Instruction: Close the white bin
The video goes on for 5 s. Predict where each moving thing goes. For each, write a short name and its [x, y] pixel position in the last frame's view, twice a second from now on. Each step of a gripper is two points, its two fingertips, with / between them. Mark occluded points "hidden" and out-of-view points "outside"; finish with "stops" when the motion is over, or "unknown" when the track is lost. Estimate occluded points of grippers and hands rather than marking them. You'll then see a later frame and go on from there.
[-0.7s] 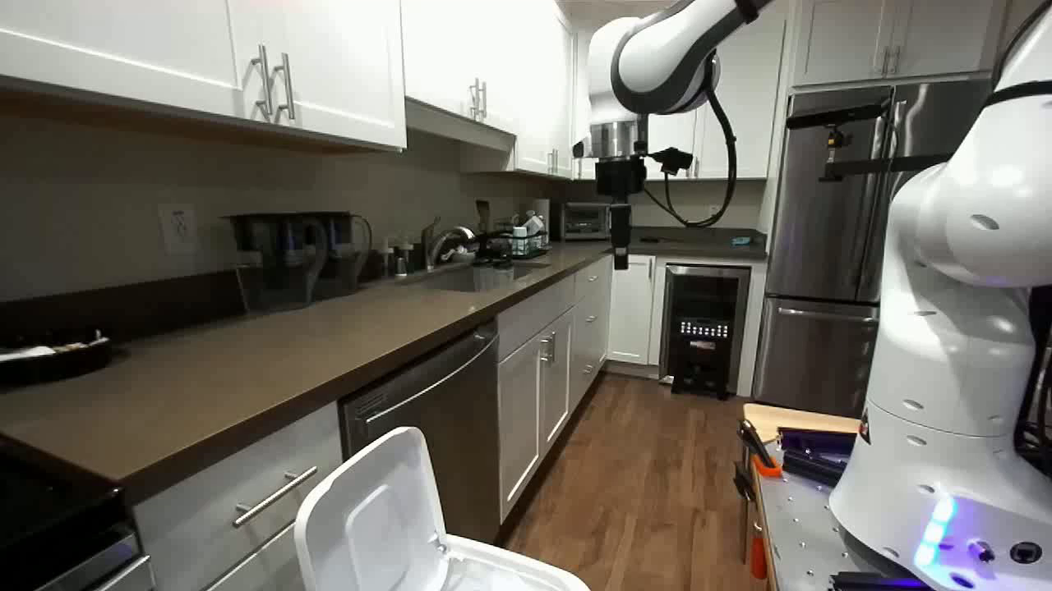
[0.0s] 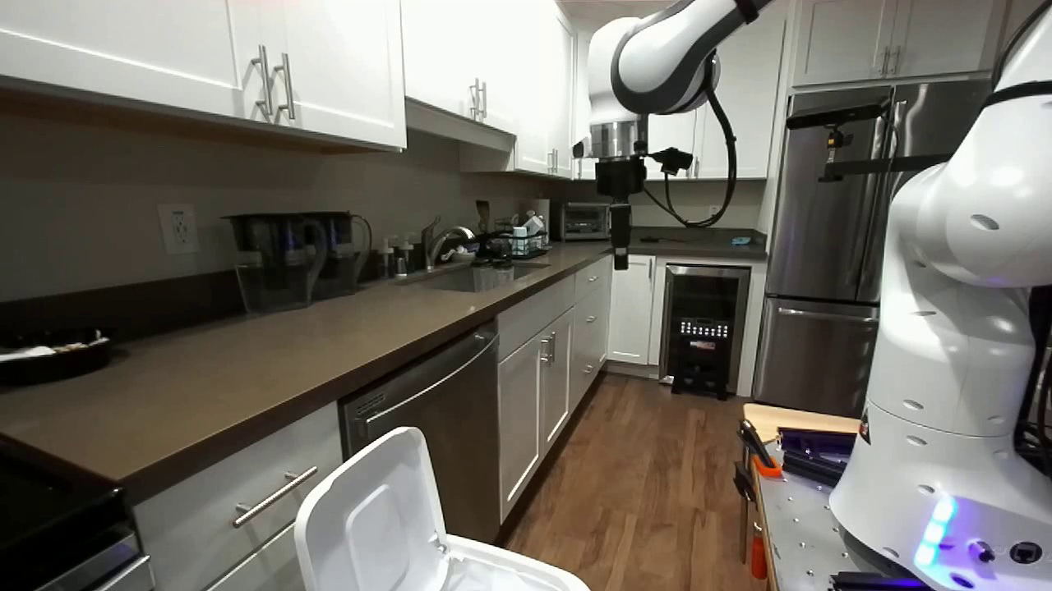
gripper: [622, 257]/[621, 269] [599, 306]/[599, 322] [534, 382]/[528, 405] [454, 414]/[437, 439] [410, 399]/[388, 423] [399, 420]/[378, 444] [388, 430]/[365, 454] [378, 438]/[359, 457] [374, 437]/[357, 454] [362, 443]/[357, 449] [360, 443]/[356, 446]

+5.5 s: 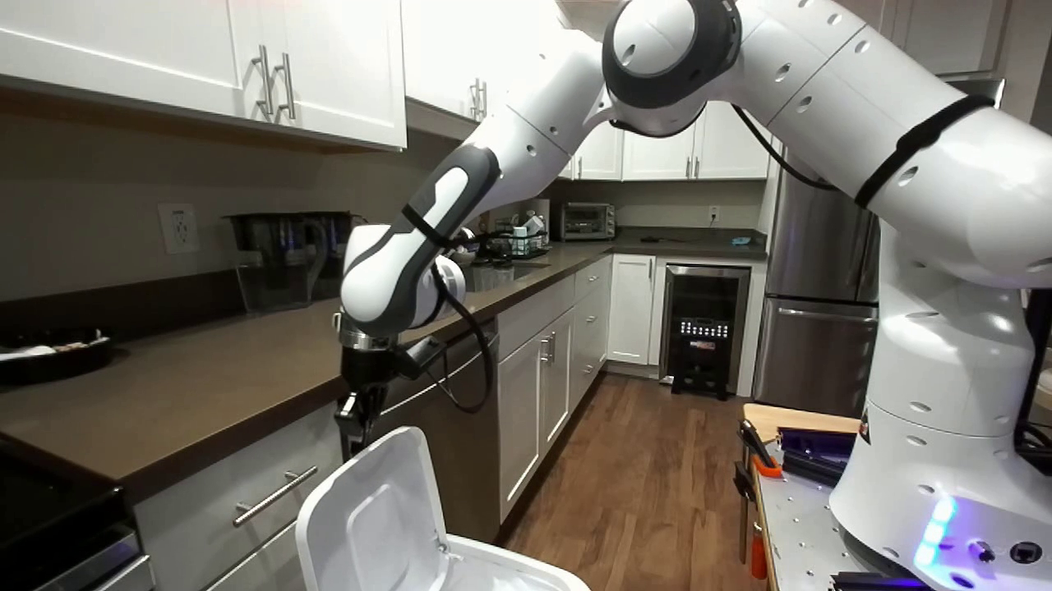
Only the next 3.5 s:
white bin lid: [373, 529] [379, 529] [401, 532] [443, 544] [470, 569] [475, 589] stops
gripper: [361, 450]/[359, 452] [375, 468]/[373, 470] [410, 479]/[407, 481] [448, 513]/[446, 515] [463, 564]/[461, 566] outside outside outside

